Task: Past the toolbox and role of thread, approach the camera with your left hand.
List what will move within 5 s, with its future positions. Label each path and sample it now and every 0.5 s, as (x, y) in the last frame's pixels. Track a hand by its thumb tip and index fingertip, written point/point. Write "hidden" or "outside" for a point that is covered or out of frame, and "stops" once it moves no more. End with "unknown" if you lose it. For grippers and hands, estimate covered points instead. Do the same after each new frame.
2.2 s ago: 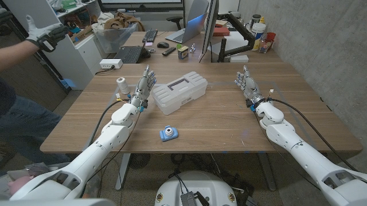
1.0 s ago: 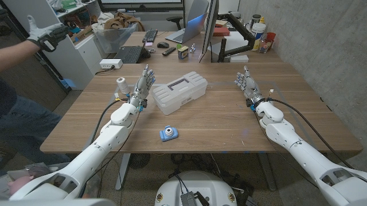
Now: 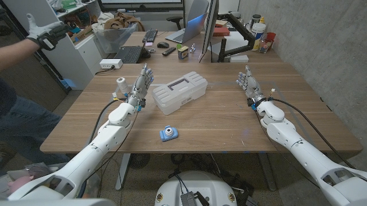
left robot hand: (146, 64)/(150, 69) (145, 64)/(150, 69) (146, 64)/(150, 69) (147, 63)/(151, 68) (146, 62)/(151, 65) (146, 61)/(152, 63) (147, 60)/(153, 62) (149, 60)/(154, 61) (150, 59)/(156, 60) (152, 59)/(157, 59) (155, 60)/(159, 59)
right robot hand: (247, 65)/(240, 73) (247, 64)/(240, 71) (247, 64)/(240, 70) (248, 62)/(241, 69) (248, 62)/(241, 69) (247, 61)/(241, 67) (248, 60)/(241, 67) (248, 59)/(241, 67) (249, 59)/(242, 66) stops
gloved human hand: (28, 14)/(62, 22) (26, 12)/(60, 20) (25, 11)/(60, 19) (25, 11)/(59, 18) (25, 10)/(59, 18) (24, 10)/(58, 17) stops

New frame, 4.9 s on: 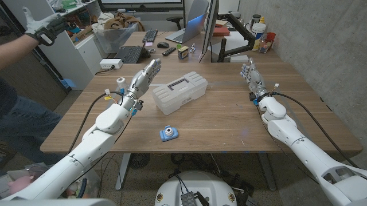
left robot hand: (154, 60)/(159, 59) (158, 62)/(161, 60) (160, 63)/(163, 62) (164, 66)/(166, 64) (167, 69)/(168, 66) (170, 72)/(171, 68) (173, 74)/(174, 70) (174, 76)/(175, 71) (174, 79)/(174, 73) (174, 82)/(174, 75) (175, 85)/(175, 77)

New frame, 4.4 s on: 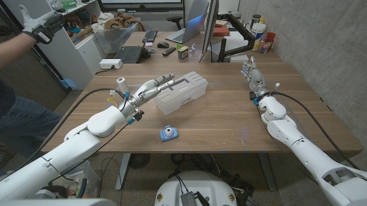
left robot hand: (174, 81)/(174, 75) (175, 84)/(175, 77) (177, 87)/(176, 78) (179, 90)/(178, 81) (180, 93)/(179, 82) (180, 97)/(179, 85) (180, 100)/(179, 88) (181, 104)/(180, 90) (182, 108)/(181, 93) (183, 111)/(182, 96) (183, 115)/(182, 99)

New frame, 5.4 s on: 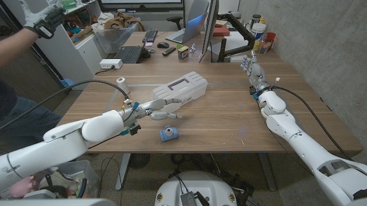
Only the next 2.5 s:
left robot hand: (182, 117)/(182, 101) (182, 120)/(182, 104) (182, 124)/(182, 108) (181, 126)/(181, 110) (178, 128)/(178, 112) (177, 129)/(177, 114)

